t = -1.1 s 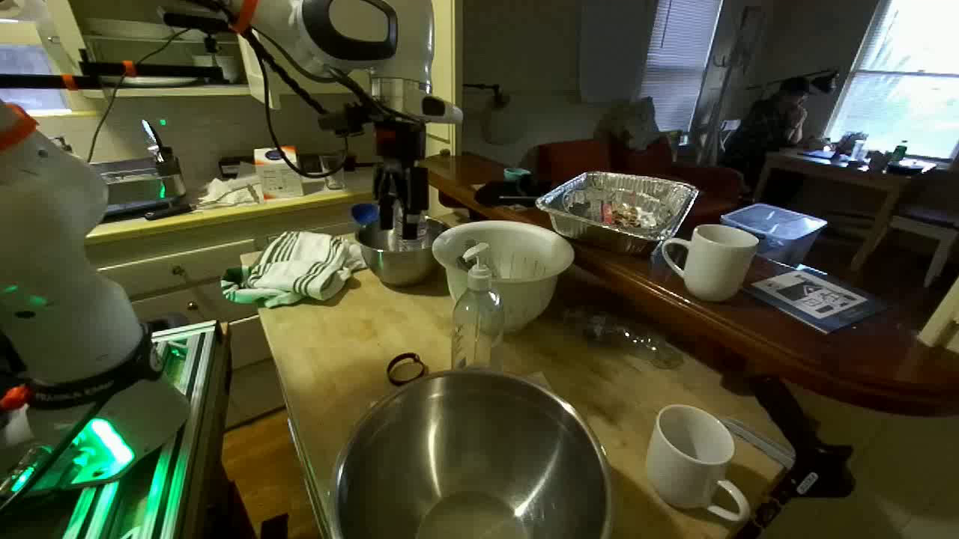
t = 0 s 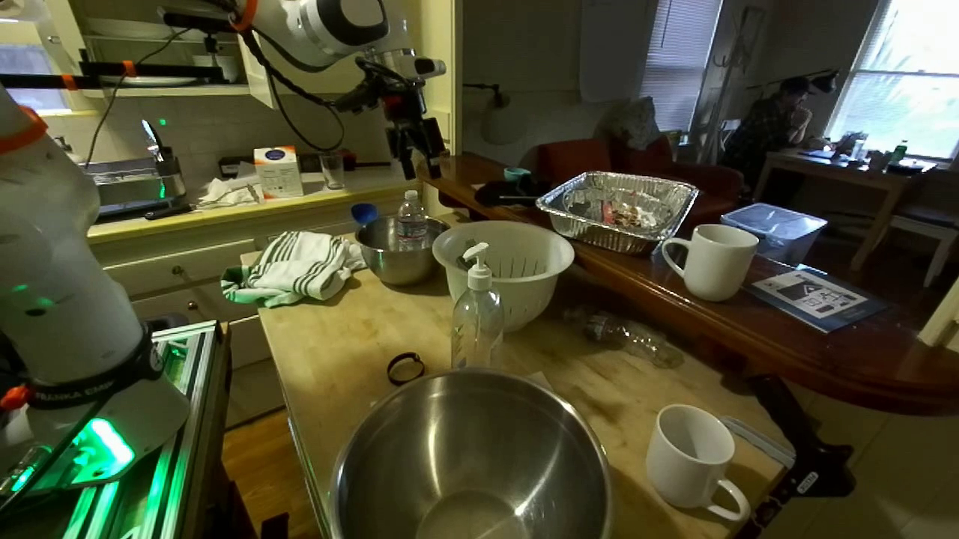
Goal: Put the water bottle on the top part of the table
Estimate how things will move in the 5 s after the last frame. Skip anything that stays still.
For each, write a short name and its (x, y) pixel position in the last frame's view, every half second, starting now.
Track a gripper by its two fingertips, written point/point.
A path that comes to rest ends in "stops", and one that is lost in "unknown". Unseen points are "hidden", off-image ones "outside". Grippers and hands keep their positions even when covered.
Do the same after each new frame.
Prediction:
clear plastic water bottle: (414, 232) (414, 232) (414, 232) (414, 232) (414, 232) (414, 232) (414, 229) (413, 206) (411, 182) (417, 177) (448, 138)
gripper: (437, 179)/(413, 180) (431, 183)/(404, 180) (422, 191)/(391, 188) (421, 197)/(395, 193) (420, 200)/(399, 197) (417, 201)/(406, 199) (417, 199)/(406, 198) (417, 174)/(405, 173) (417, 145)/(404, 144) (423, 138)/(410, 138) (450, 99)/(438, 100)

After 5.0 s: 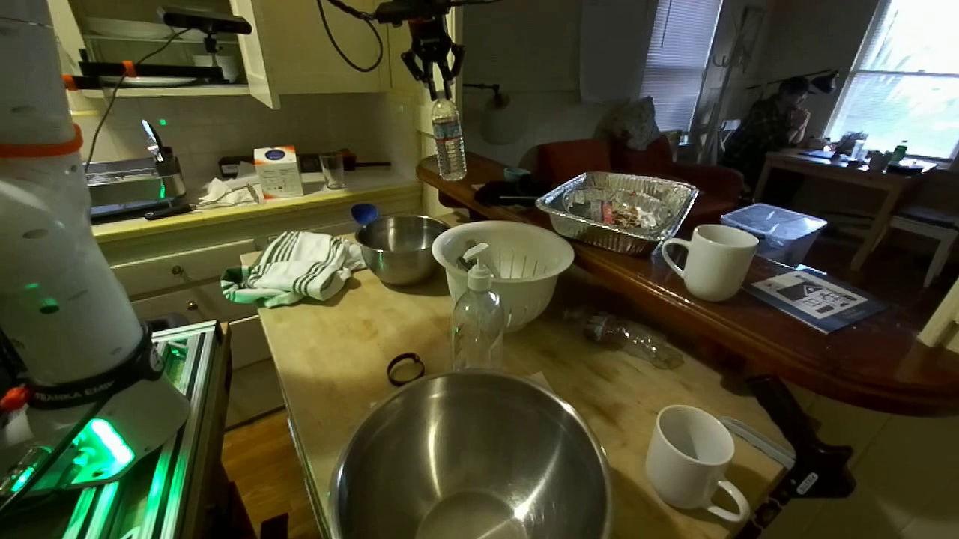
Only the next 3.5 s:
clear plastic water bottle: (448, 138) (461, 136) (469, 140) stops
gripper: (450, 99)/(438, 100) (465, 102)/(453, 103) (471, 107)/(460, 108) (477, 105)/(466, 106) (476, 108)/(465, 110) stops

